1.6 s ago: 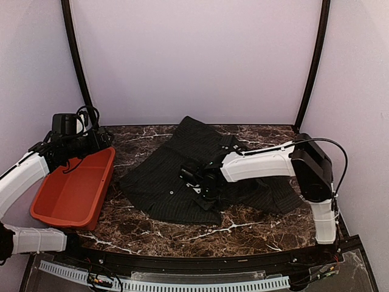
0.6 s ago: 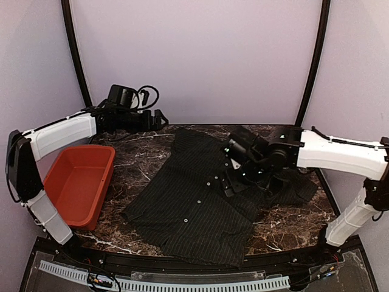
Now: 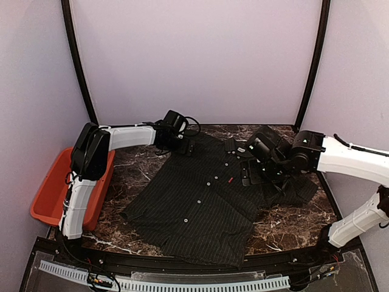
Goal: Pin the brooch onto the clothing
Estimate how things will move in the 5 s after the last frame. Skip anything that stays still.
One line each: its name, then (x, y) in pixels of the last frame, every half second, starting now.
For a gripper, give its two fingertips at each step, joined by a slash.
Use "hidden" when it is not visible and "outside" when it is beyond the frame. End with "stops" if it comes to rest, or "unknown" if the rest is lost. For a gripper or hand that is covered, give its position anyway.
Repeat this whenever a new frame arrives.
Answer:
black pinstriped shirt: (207, 198) (207, 198) (201, 194) (192, 188) (191, 187) (193, 186) (197, 184) (202, 184) (210, 186) (209, 186) (205, 184)
robot's left gripper: (174, 146)/(193, 150) (176, 142)/(195, 146) (179, 146)/(179, 146) (150, 146)/(151, 145) (141, 146)/(154, 142) (149, 158)/(168, 154) (150, 181)/(170, 181) (174, 201)/(190, 203) (199, 209)/(208, 210) (176, 207)/(182, 208) (169, 201)/(169, 201)
robot's right gripper: (242, 175)/(266, 172) (243, 177)/(267, 175) (245, 176)/(268, 175) (245, 165)/(265, 168) (222, 158)/(234, 160) (218, 152)/(225, 154) (223, 134)/(233, 137) (229, 135)/(242, 137) (245, 152)/(258, 153) (254, 162)/(266, 163) (259, 158)/(270, 160)

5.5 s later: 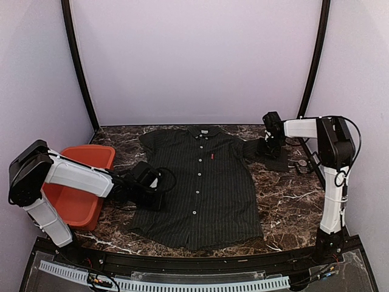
robot's left gripper: (164, 205)/(165, 205) (161, 205)/(162, 205) (162, 211)/(165, 211) (172, 216)/(175, 216) (183, 218)/(185, 218) (150, 140)/(168, 139) (153, 139)/(171, 144) (160, 136)/(173, 141) (164, 147)/(174, 152) (168, 148)/(169, 149) (167, 148)/(168, 148)
robot's right gripper: (258, 155)/(267, 157) (267, 142)/(275, 146) (275, 136)/(284, 144) (247, 125)/(260, 130) (234, 135)/(248, 138) (229, 130)/(245, 130) (228, 141)/(242, 136) (230, 148)/(242, 142) (232, 151)/(242, 147) (235, 150)/(237, 149) (238, 150)/(238, 150)

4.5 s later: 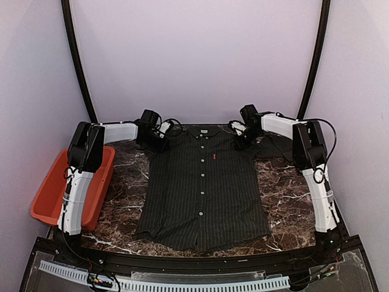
robot's left gripper: (168, 148)/(169, 149) (167, 148)/(168, 148) (166, 141)/(166, 142) (166, 145)/(166, 145) (158, 132)/(170, 135) (155, 130)/(175, 134) (144, 141)/(163, 148) (146, 144)/(165, 151) stops
robot's right gripper: (236, 149)/(237, 149) (238, 150)/(238, 150) (239, 147)/(239, 147) (242, 147)/(242, 147) (240, 142)/(252, 139) (271, 144)/(288, 146) (298, 154)/(312, 160) (298, 154)/(310, 160) (300, 155)/(313, 163) (299, 155)/(311, 163) (297, 157)/(308, 164)

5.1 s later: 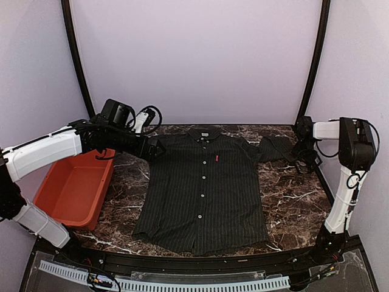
robot's right gripper: (297, 157)/(308, 164) (297, 157)/(307, 164) (297, 158)/(306, 164) (298, 158)/(306, 163) (297, 158)/(304, 163) (296, 154)/(304, 160) (294, 154)/(304, 161) (294, 155)/(303, 162) (294, 157)/(302, 162) (295, 158)/(301, 161) (296, 157)/(299, 159)

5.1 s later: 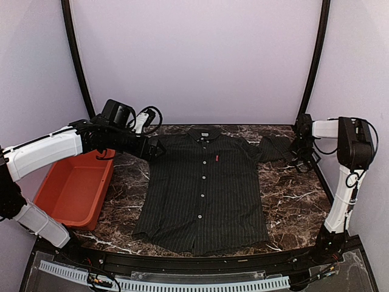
round white brooch: (298, 161) (285, 152) (273, 143) (254, 151) (232, 172) (217, 185) (214, 186) stops
robot's left gripper: (146, 145)/(165, 152) (146, 145)/(165, 152) (146, 145)/(165, 152) (140, 144)/(160, 149) (138, 143)/(158, 147) (137, 143)/(157, 147) (138, 143)/(158, 147) (157, 154)/(175, 158) (191, 178)/(200, 177) (211, 181)/(212, 180) (209, 188)/(209, 188)
robot's right gripper: (297, 156)/(299, 158) (296, 155)/(296, 156) (283, 143)/(283, 143) (238, 151)/(239, 151) (224, 172)/(225, 172) (214, 183)/(217, 182) (201, 185)/(212, 181) (221, 172)/(230, 172) (213, 177)/(220, 178) (213, 178)/(220, 180) (215, 180)/(221, 181)

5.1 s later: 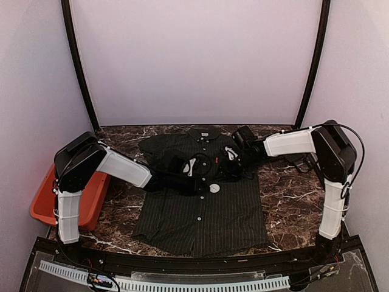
round white brooch: (214, 188) (214, 188) (214, 188) (214, 188) (213, 186) (213, 183) (211, 179) (202, 175) (194, 171) (190, 169) (187, 169)
robot's left gripper: (209, 189)/(209, 189) (210, 193)/(210, 193) (210, 193)/(211, 193) (211, 193)/(211, 193) (211, 193)/(211, 193) (209, 193)/(212, 193) (194, 162)/(207, 160) (176, 156)/(189, 161) (175, 160)/(182, 169) (178, 163)/(181, 169) (181, 166)/(183, 169)
robot's right gripper: (215, 178)/(221, 180) (216, 180)/(222, 182) (215, 184)/(221, 186) (216, 185)/(219, 186) (217, 185)/(217, 185) (216, 182)/(216, 182) (219, 176)/(219, 176) (206, 171)/(206, 171) (197, 169)/(197, 169) (192, 166)/(192, 166) (191, 164)/(191, 164)

